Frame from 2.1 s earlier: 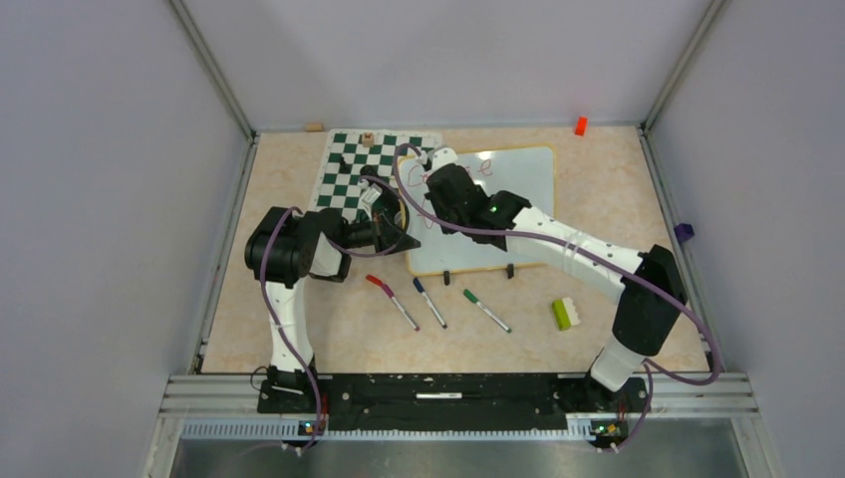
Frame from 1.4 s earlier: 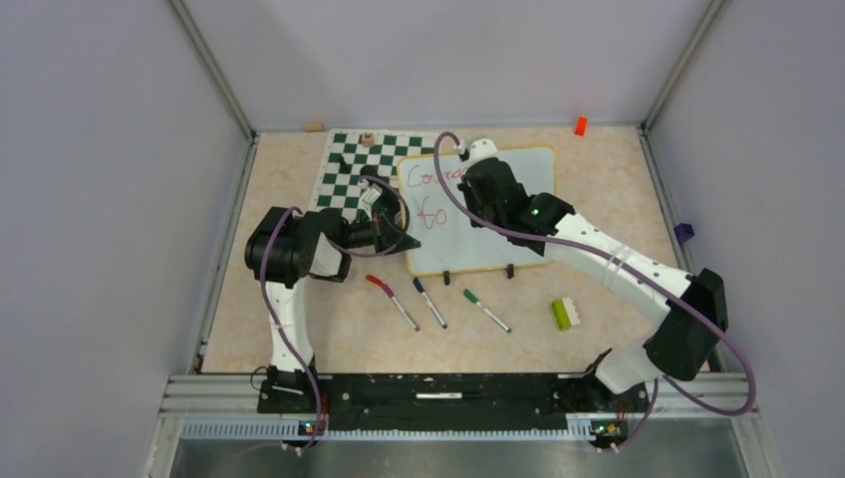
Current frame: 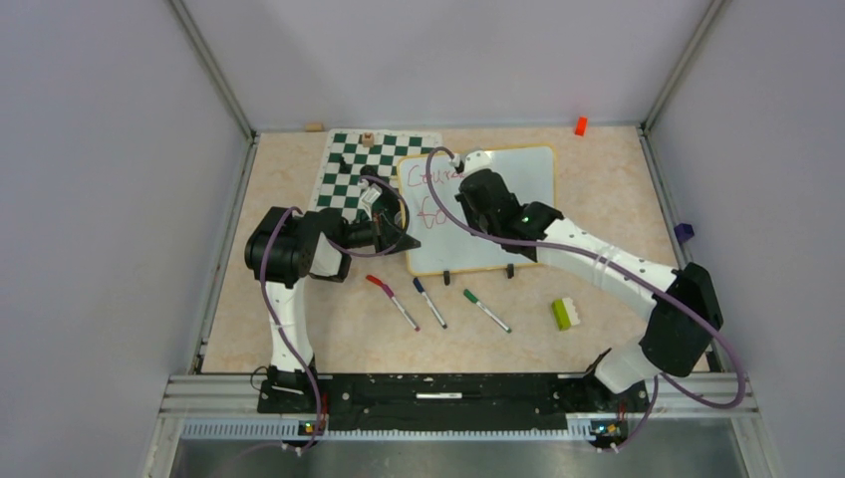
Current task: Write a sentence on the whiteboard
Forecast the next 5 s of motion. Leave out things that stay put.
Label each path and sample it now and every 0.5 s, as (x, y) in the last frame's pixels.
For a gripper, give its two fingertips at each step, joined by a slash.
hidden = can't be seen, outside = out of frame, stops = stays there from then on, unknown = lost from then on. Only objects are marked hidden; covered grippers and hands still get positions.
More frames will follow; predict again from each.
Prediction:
robot's right gripper: (474, 213)/(476, 212) (474, 223)/(477, 222) (472, 217)/(475, 216) (472, 213)/(474, 212) (482, 217)/(484, 217) (474, 224)/(476, 223) (481, 214)/(483, 213) (488, 211)/(491, 210) stops

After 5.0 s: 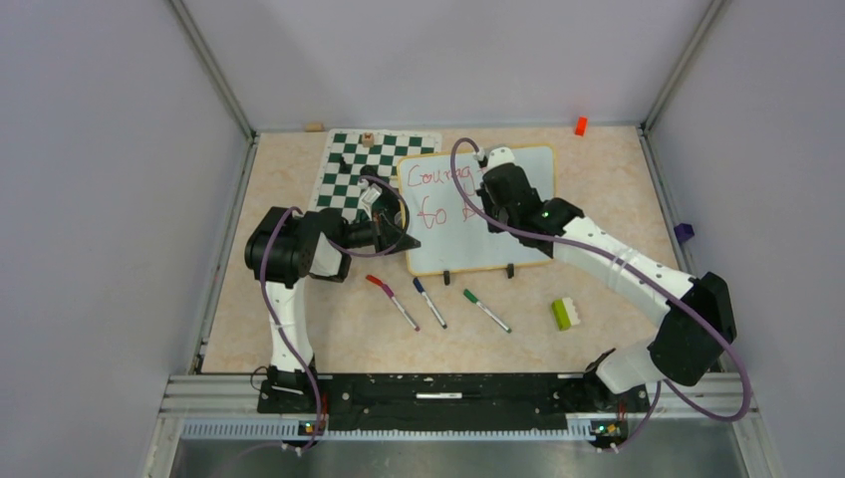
robot's right gripper: (493, 212)/(495, 212) (491, 211)/(494, 210) (491, 210)/(494, 209) (492, 211)/(494, 210) (497, 211)/(500, 210) (497, 209)/(499, 208) (490, 206)/(492, 205) (489, 219)/(492, 219) (498, 217)/(500, 217) (470, 233)/(472, 232) (465, 241)/(467, 240)

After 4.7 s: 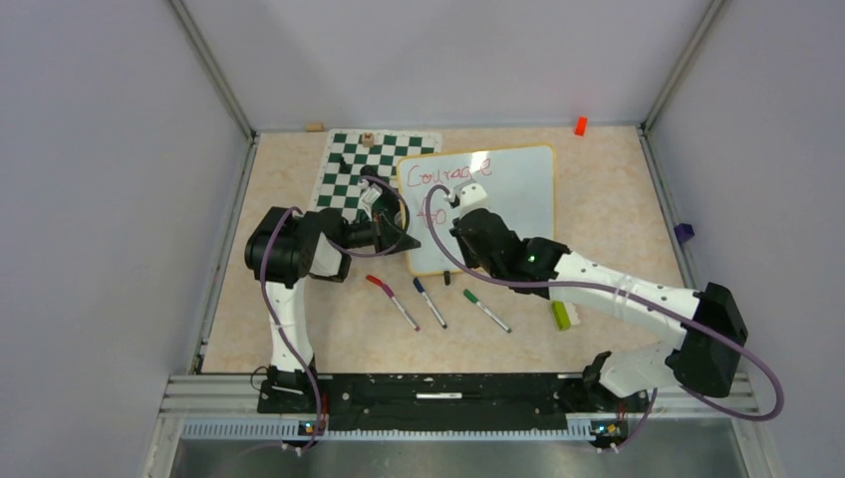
robot's right gripper: (465, 241)/(467, 240) (463, 242)/(466, 241) (461, 246)/(463, 245) (461, 246)/(464, 245) (464, 251)/(466, 250) (468, 248)/(470, 247) (467, 242)/(470, 240) (474, 258)/(477, 257) (466, 257)/(468, 256) (479, 237)/(482, 236) (476, 244)/(478, 243)

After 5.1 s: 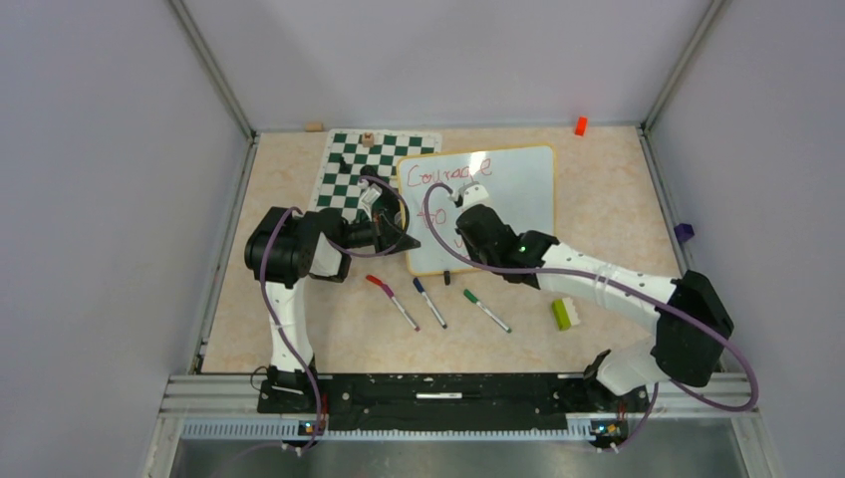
robot's right gripper: (476, 244)/(478, 243) (477, 242)/(480, 241) (476, 242)/(478, 241) (481, 248)/(484, 247) (480, 237)/(482, 236) (475, 241)/(477, 240) (487, 228)/(489, 227) (485, 231)/(487, 230) (486, 234)/(489, 233) (489, 239)/(491, 238) (494, 241)/(496, 240)

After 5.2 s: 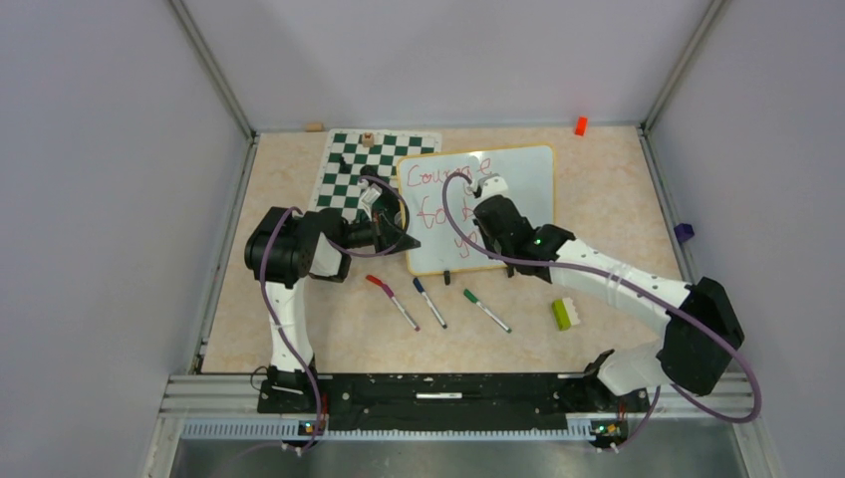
robot's left gripper: (420, 242)/(420, 242) (420, 242)/(420, 242) (420, 242)/(420, 242) (420, 242)/(420, 242) (418, 240)/(420, 245) (391, 226)/(399, 236) (345, 228)/(372, 228) (314, 250)/(347, 249) (306, 255)/(337, 243) (335, 267)/(366, 261) (355, 264)/(381, 258)
robot's right gripper: (494, 237)/(496, 236) (493, 233)/(495, 232) (494, 236)/(497, 235) (497, 240)/(500, 239) (501, 232)/(503, 231) (506, 230)/(508, 229) (515, 222)/(518, 221) (514, 218)/(517, 217) (514, 218)/(517, 218) (516, 221)/(519, 220) (514, 232)/(516, 232)

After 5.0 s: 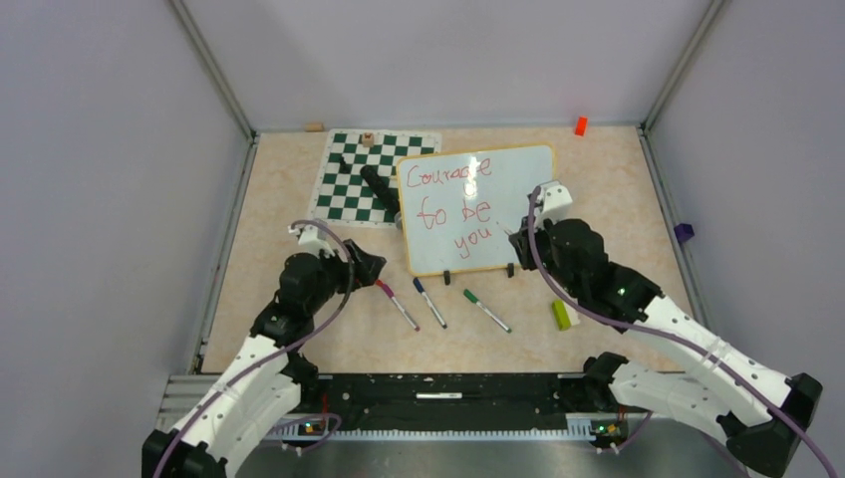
red marker cap: (374, 280) (374, 280) (374, 280) (374, 280) (377, 277) (386, 270) (390, 267) stops
white marker with red tip: (518, 240) (518, 248) (516, 251) (515, 251) (503, 259) (471, 280) (443, 292) (429, 288) (423, 285) stops
robot's left gripper: (356, 265)/(382, 259) (343, 272)/(359, 256) (357, 276)/(368, 260) (368, 291)/(376, 278) (371, 279)/(371, 279) (383, 263)/(383, 263) (390, 263)/(390, 263) (391, 266)/(391, 266) stops
robot's right gripper: (514, 234)/(516, 233) (509, 240)/(511, 239) (506, 243)/(508, 242) (505, 244)/(508, 243) (506, 243)/(508, 242) (480, 258)/(482, 256) (438, 293)/(440, 291) (424, 284)/(426, 282) stops

